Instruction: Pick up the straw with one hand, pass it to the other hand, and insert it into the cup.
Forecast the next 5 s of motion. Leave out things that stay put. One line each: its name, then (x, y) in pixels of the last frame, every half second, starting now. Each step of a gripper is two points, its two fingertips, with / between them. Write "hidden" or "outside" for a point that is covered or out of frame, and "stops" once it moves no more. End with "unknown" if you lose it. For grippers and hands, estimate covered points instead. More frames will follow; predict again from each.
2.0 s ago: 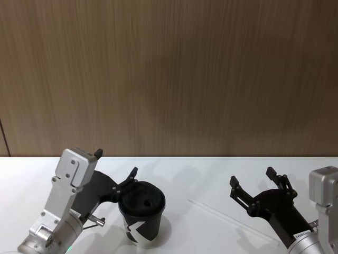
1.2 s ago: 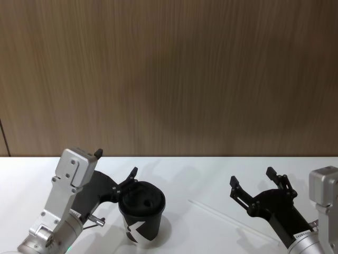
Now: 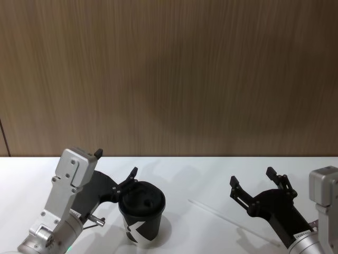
robot's right gripper: (234, 178)/(269, 169) (234, 178)/(269, 169) (234, 178)/(269, 169) (234, 178)/(269, 169) (234, 178)/(269, 169) (234, 178)/(269, 168) (236, 185)/(270, 170) (244, 199)/(273, 180) (248, 216)/(270, 196) (253, 224)/(273, 203) (254, 229)/(273, 208)

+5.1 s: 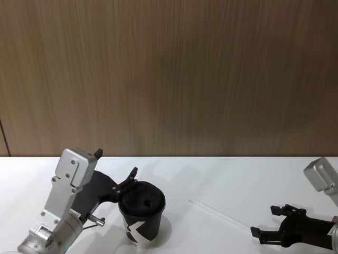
white straw: (234, 221) (234, 221) (234, 221) (234, 221) (236, 217) (236, 219) (237, 187) (224, 149) (189, 122) (146, 116) (128, 116)
robot's right gripper: (253, 229)/(272, 208) (251, 232)/(270, 211) (250, 234)/(268, 214) (254, 232)/(264, 220) (257, 233)/(259, 231) (258, 234)/(258, 233) (260, 206)/(260, 205) (253, 170)/(254, 170) (218, 150)/(219, 149) (172, 150)/(173, 149) (159, 150)/(160, 149)

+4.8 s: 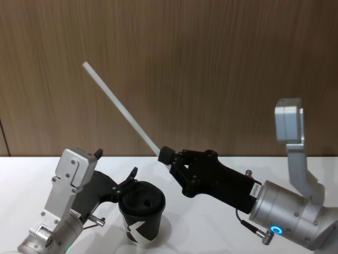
white straw: (128, 117) (128, 115) (131, 111) (133, 107) (134, 104) stops
robot's left gripper: (101, 150)/(135, 168) (101, 150)/(135, 168) (101, 150)/(135, 168) (100, 147)/(133, 166) (97, 128)/(132, 145) (99, 110)/(132, 123) (100, 98)/(129, 105) (101, 88)/(126, 90) (113, 84)/(134, 81) (115, 82)/(135, 78) (116, 83)/(135, 77)
robot's right gripper: (161, 151)/(162, 150) (158, 146)/(159, 145) (160, 138)/(161, 138) (162, 134)/(163, 133) stops

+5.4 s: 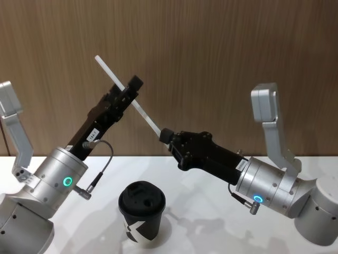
white straw: (134, 104) (134, 103) (133, 103) (130, 104) (127, 107) (127, 108) (131, 109) (136, 112) (139, 121) (139, 133) (140, 139)
robot's left gripper: (119, 84)/(138, 78) (124, 82)/(137, 77) (125, 82)/(129, 81) (122, 84)/(124, 83) (118, 86)/(119, 85) (121, 86)/(122, 86) (130, 86)/(131, 86) (138, 88)/(139, 89) (143, 98)/(144, 99) (143, 111)/(144, 111) (143, 117)/(144, 118)
robot's right gripper: (162, 132)/(163, 131) (162, 132)/(163, 131) (162, 132)/(163, 131) (162, 132)/(163, 131) (157, 134)/(165, 128) (150, 138)/(170, 123) (156, 137)/(181, 120) (172, 140)/(196, 124) (177, 142)/(201, 127) stops

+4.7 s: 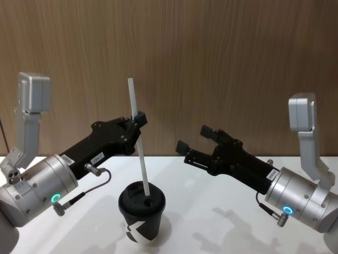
white straw: (139, 137) (141, 141) (142, 143) (143, 146) (144, 150) (143, 153) (145, 159) (148, 175) (152, 190) stops
robot's left gripper: (142, 114)/(143, 114) (144, 118)/(145, 119) (145, 120)/(146, 121) (147, 124)/(148, 124) (148, 127)/(149, 128) (147, 131)/(148, 132) (148, 137)/(151, 138) (145, 136)/(159, 142) (133, 132)/(161, 144) (122, 138)/(149, 150) (116, 142)/(144, 154)

